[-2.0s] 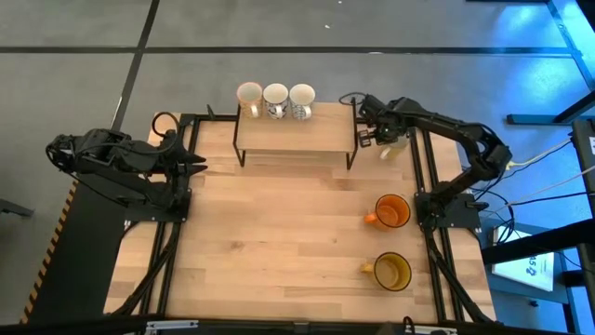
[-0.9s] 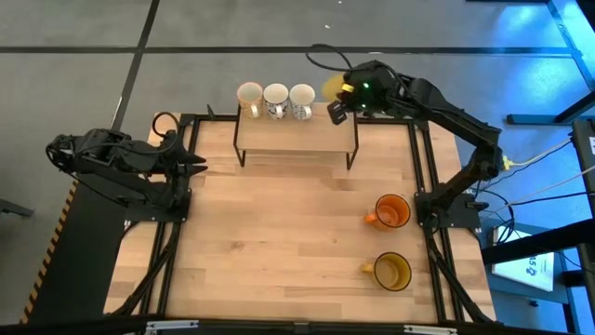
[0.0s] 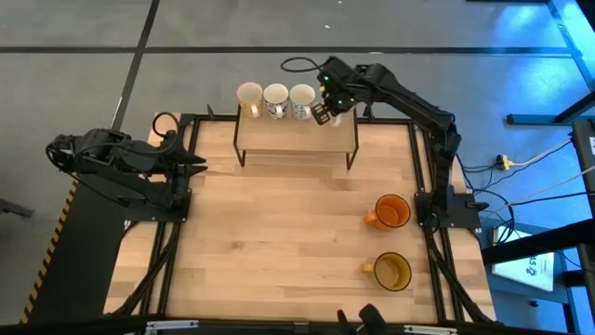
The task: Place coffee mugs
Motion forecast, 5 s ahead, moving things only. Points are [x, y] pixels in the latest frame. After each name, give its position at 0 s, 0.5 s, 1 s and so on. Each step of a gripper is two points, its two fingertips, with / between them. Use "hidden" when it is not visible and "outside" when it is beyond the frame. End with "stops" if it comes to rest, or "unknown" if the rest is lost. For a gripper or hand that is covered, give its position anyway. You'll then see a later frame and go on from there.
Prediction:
pale yellow mug: [333, 104] [330, 105] [329, 106] [328, 104] [328, 104] [327, 103] [327, 104] [325, 118] [309, 140] [274, 149] [271, 188]
robot's right gripper: [330, 108]/[330, 108] [327, 110]/[327, 109] [322, 109]/[323, 109] [319, 109]/[326, 104] [317, 103]/[325, 98] [318, 102]/[326, 97] [320, 109]/[325, 105] [324, 119]/[324, 119] [295, 141]/[295, 141] [270, 154]/[270, 154] [265, 195]/[265, 195]

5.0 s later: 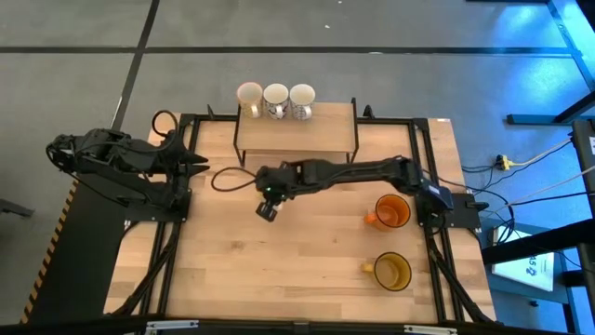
pale yellow mug: [271, 188] [268, 193] [267, 194] [267, 194] [267, 194] [267, 194] [268, 193] [261, 188] [248, 170] [250, 137] [250, 129]
robot's left gripper: [209, 161]/[211, 167] [209, 161]/[211, 167] [215, 162]/[217, 168] [242, 190]/[245, 196] [238, 209]/[241, 214] [238, 211]/[240, 217] [237, 212]/[239, 218] [231, 209]/[232, 215] [214, 194]/[213, 200] stops
robot's right gripper: [265, 195]/[265, 195] [266, 198]/[266, 197] [258, 199]/[263, 190] [286, 211]/[287, 198] [286, 226]/[287, 214] [277, 221]/[278, 210] [267, 220]/[267, 216] [259, 214]/[259, 214] [238, 194]/[238, 194] [241, 157]/[241, 156] [241, 154]/[241, 153]

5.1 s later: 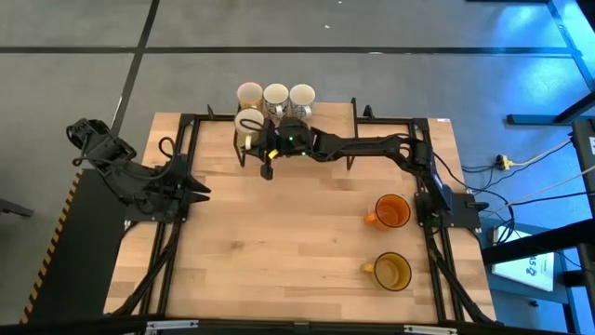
orange mug: [389, 212] [389, 212] [389, 212] [389, 212] [389, 212] [389, 212] [389, 212] [385, 210] [380, 207] [355, 193] [325, 175]
robot's right gripper: [241, 151]/[241, 151] [241, 151]/[241, 149] [244, 155]/[245, 147] [255, 155]/[257, 146] [290, 196]/[292, 189] [341, 224]/[348, 217] [377, 209]/[386, 208] [373, 203]/[382, 203] [368, 208]/[369, 208] [329, 215]/[329, 215] [306, 200]/[306, 200]

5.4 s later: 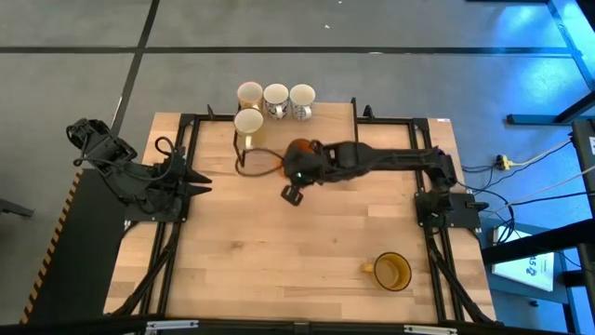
orange mug: [299, 160] [307, 192] [313, 201] [314, 202] [314, 203] [314, 203] [313, 203] [310, 203] [302, 182] [292, 159] [283, 137]
robot's right gripper: [290, 173]/[290, 173] [298, 206]/[298, 206] [304, 213]/[305, 213] [302, 216]/[307, 209] [314, 224]/[324, 215] [320, 226]/[330, 220] [317, 219]/[327, 213] [316, 219]/[319, 217] [299, 198]/[302, 196] [291, 160]/[295, 159] [286, 154]/[289, 153]

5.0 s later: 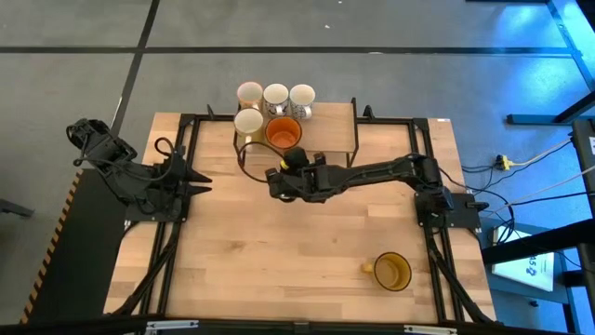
robot's right gripper: [285, 155]/[289, 154] [283, 150]/[286, 149] [275, 150]/[285, 148] [268, 153]/[279, 149] [270, 150]/[281, 146] [273, 151]/[284, 146] [277, 244]/[284, 233] [344, 280]/[354, 272] [376, 270]/[389, 268] [373, 260]/[385, 261] [370, 262]/[379, 262]

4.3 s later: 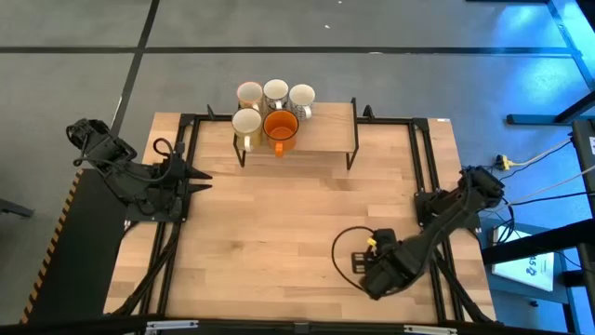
amber glass mug: hidden [390, 271] [375, 257] [360, 237] [344, 194] [329, 150] [320, 133] [316, 129] stops
robot's left gripper: [214, 179]/[214, 186] [214, 176]/[214, 183] [214, 175]/[215, 182] [214, 175]/[215, 182] [214, 175]/[215, 182] [214, 173]/[215, 180] [214, 167]/[215, 174] stops
robot's right gripper: [372, 264]/[384, 264] [371, 260]/[383, 261] [370, 264]/[371, 264] [338, 251]/[339, 251] [318, 202]/[318, 201] [316, 162]/[317, 162] [316, 146]/[316, 145] [308, 143]/[309, 142] [305, 145]/[307, 140] stops

